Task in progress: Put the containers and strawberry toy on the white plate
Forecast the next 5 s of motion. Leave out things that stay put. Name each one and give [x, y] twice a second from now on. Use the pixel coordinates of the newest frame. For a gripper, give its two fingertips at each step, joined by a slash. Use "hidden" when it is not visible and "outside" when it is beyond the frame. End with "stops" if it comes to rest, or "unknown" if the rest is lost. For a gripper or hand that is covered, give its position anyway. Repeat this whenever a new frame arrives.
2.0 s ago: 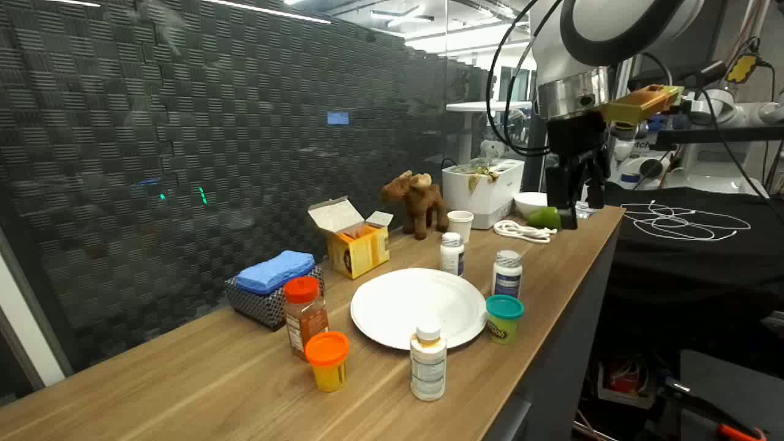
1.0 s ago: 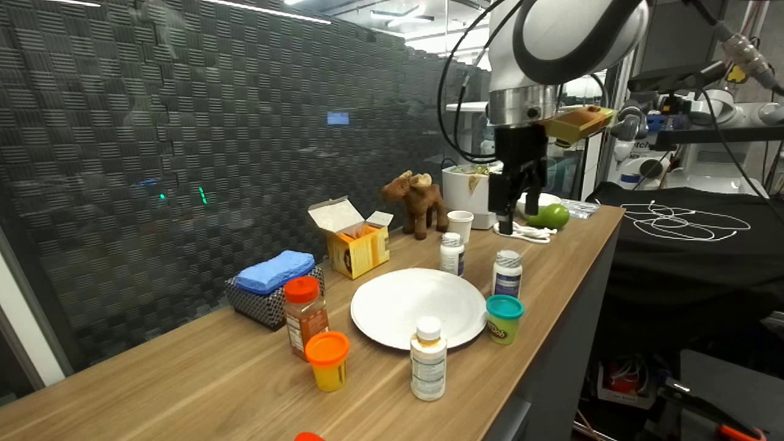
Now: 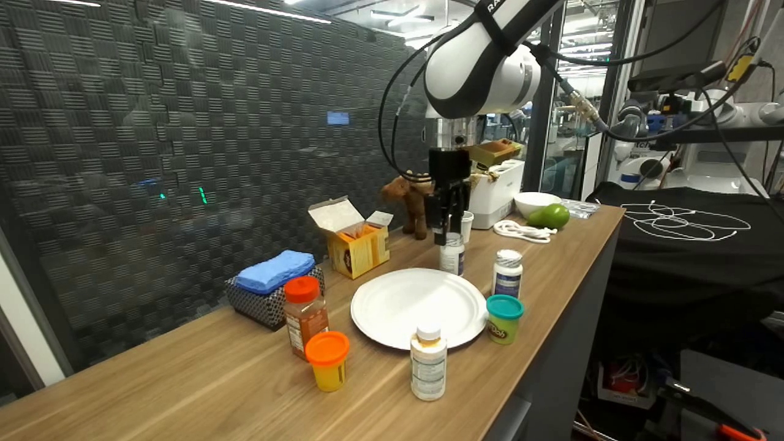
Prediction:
small white pill bottle: [452, 255] [437, 257] [422, 259] [408, 262] [399, 269] stops
pill bottle with blue label: [507, 276] [507, 276] [507, 276] [507, 276] [507, 276] [507, 276] [507, 276] [507, 276] [507, 276] [507, 274] [502, 245]
gripper: [456, 235]/[442, 245] [457, 233]/[448, 240] [440, 217]/[430, 226] [405, 244]/[394, 254] [390, 249]/[378, 258] [394, 228]/[369, 247] [458, 204]/[429, 220] [518, 232]/[487, 248] [531, 255]/[497, 270] [521, 266]/[502, 274] [520, 239]/[500, 249]

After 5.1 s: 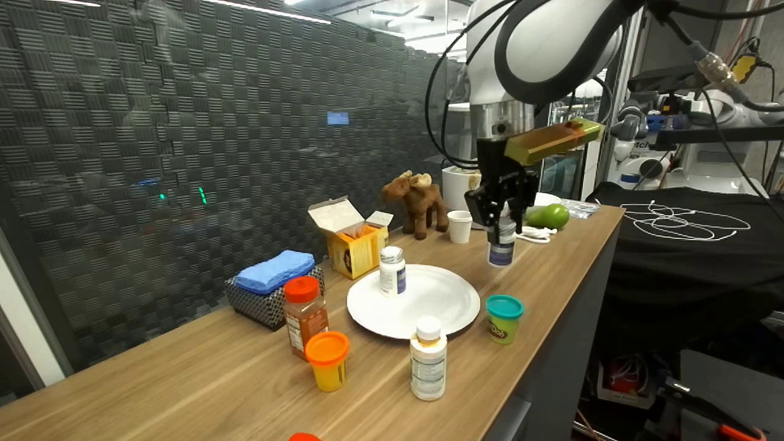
pill bottle with blue label: [501, 241] [458, 236] [429, 253] [417, 261] [418, 261] [421, 261] stops
white paper plate: [414, 301] [414, 301] [423, 296] [439, 287] [439, 288] [430, 294] stops
gripper: [516, 234]/[496, 243] [470, 223]/[451, 231] [440, 246]/[421, 253] [426, 253]/[407, 259] [427, 252]/[409, 259] [433, 251]/[416, 259] [437, 255]/[420, 264] [448, 235]/[416, 251] [478, 209]/[442, 224] [506, 251]/[467, 269] [517, 291]/[479, 314]

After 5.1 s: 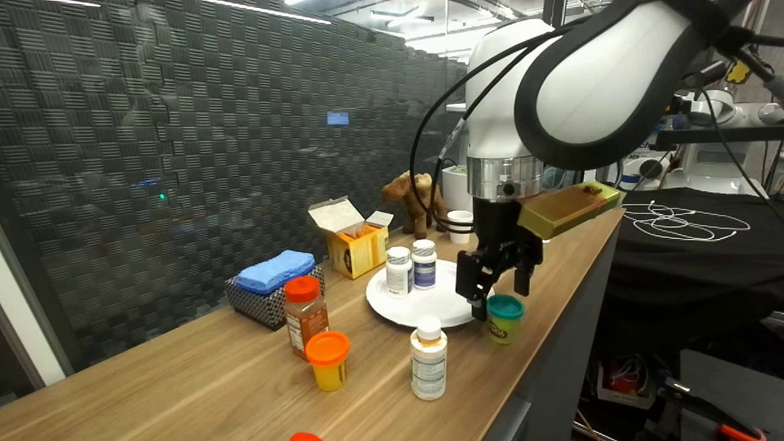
green tub with teal lid: [503, 318] [503, 318] [501, 313] [490, 299] [477, 283] [465, 271] [458, 273] stops
gripper: [519, 294]/[481, 318] [521, 311]/[491, 330] [513, 313]/[493, 325] [516, 273]/[494, 282] [494, 255]/[473, 261] [478, 272]/[457, 278] [470, 273]/[450, 279] [473, 256]/[436, 268] [463, 232]/[424, 245] [443, 251]/[397, 266] [440, 289]/[391, 312]

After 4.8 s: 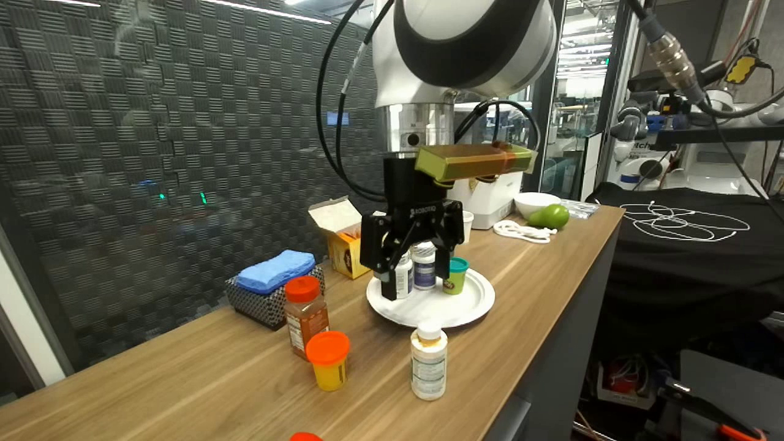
tall white pill bottle: [428, 360] [428, 360] [428, 360] [426, 359] [426, 353] [431, 301] [436, 266] [433, 267] [427, 277] stops
gripper: [440, 276]/[392, 296] [445, 301]/[395, 328] [451, 316]/[398, 346] [444, 336]/[411, 355] [445, 329]/[417, 344] [447, 282]/[420, 292] [457, 243]/[433, 249] [449, 250]/[426, 255] [444, 265]/[421, 269] stops

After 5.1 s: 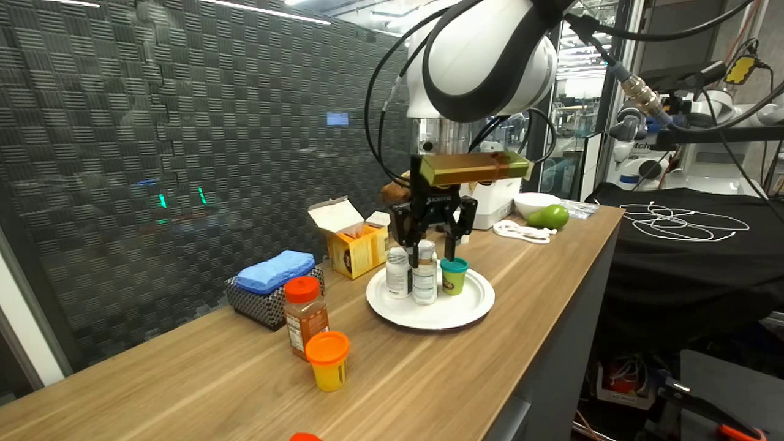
yellow tub with orange lid: [328, 360] [328, 360] [328, 360] [328, 360] [328, 360] [328, 360] [328, 360] [333, 349] [349, 306] [377, 280] [395, 284]
gripper: [448, 260]/[416, 266] [432, 239]/[386, 253] [388, 259]/[337, 282] [371, 272]/[318, 301] [370, 296]/[318, 329] [364, 319]/[313, 359] [354, 338]/[319, 368] [348, 340]/[320, 362] [366, 292]/[339, 308] [392, 261]/[368, 274] [415, 277]/[392, 291]

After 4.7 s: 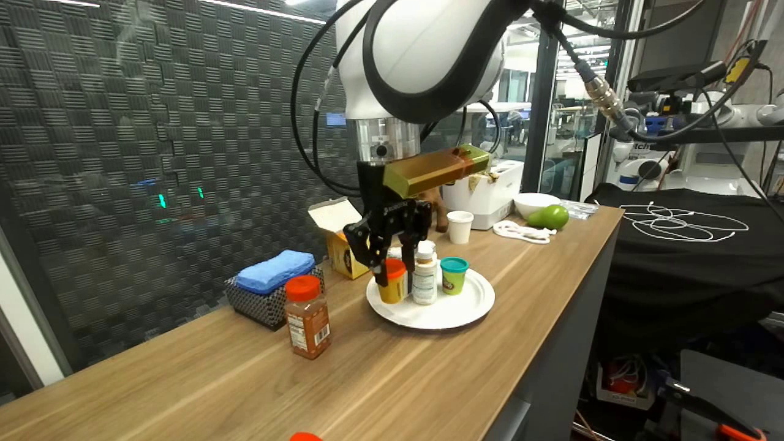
yellow tub with orange lid: [392, 281] [397, 287] [402, 294] stops
gripper: [406, 269]/[382, 283] [415, 278]/[392, 292] [418, 284]/[396, 298] [424, 285]/[395, 301] [411, 256]/[368, 277] [368, 240]/[328, 264] [345, 250]/[312, 275] [336, 262]/[301, 290] [327, 271]/[287, 301] [327, 273]/[288, 304] [320, 285]/[298, 303]

